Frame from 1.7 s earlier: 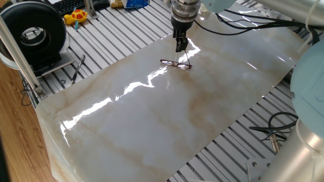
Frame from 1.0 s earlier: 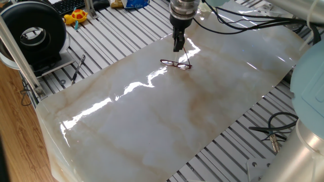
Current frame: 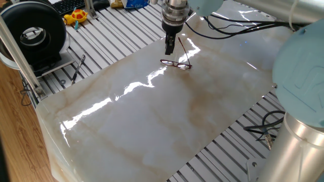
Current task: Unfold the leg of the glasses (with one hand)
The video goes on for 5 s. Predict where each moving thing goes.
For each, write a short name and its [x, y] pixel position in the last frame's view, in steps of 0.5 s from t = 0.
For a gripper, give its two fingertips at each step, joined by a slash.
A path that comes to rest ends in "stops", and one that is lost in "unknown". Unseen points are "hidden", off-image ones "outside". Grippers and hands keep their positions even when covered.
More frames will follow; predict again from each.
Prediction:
gripper: [167, 54]/[168, 42] [165, 56]/[166, 45] [167, 58]/[168, 49] [171, 63]/[172, 55] [174, 65]/[175, 57] [174, 66]/[175, 59] [173, 63]/[173, 63] [172, 62]/[172, 62] [172, 57]/[172, 57] [174, 52]/[174, 52] [177, 47]/[177, 47]

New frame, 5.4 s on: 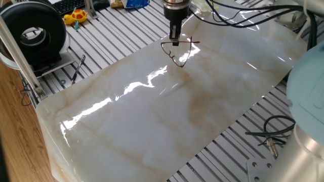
red-framed eyeglasses: [179, 52] [180, 50] [179, 49] [178, 48] [175, 48] stops
gripper: [175, 45]/[175, 44] [177, 41]/[177, 41] [175, 41]/[175, 41] [176, 40]/[176, 39] [172, 40]/[172, 40] [168, 41]/[168, 41] [171, 40]/[171, 40] [172, 38]/[172, 38] [170, 37]/[170, 37] [170, 38]/[170, 37] [170, 40]/[170, 40]

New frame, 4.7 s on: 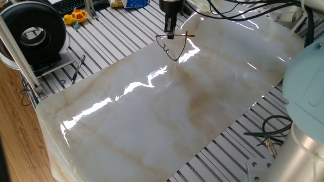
red-framed eyeglasses: [174, 45] [173, 49] [175, 53] [179, 57] [182, 58] [184, 57] [183, 57] [180, 60] [176, 64] [173, 66] [173, 66]
gripper: [170, 38]/[170, 38] [170, 41]/[170, 41] [172, 46]/[172, 46] [176, 50]/[176, 50] [179, 53]/[179, 53] [181, 52]/[181, 52] [181, 53]/[181, 53] [181, 58]/[179, 46] [181, 58]/[178, 46] [182, 54]/[178, 42] [182, 48]/[179, 37]

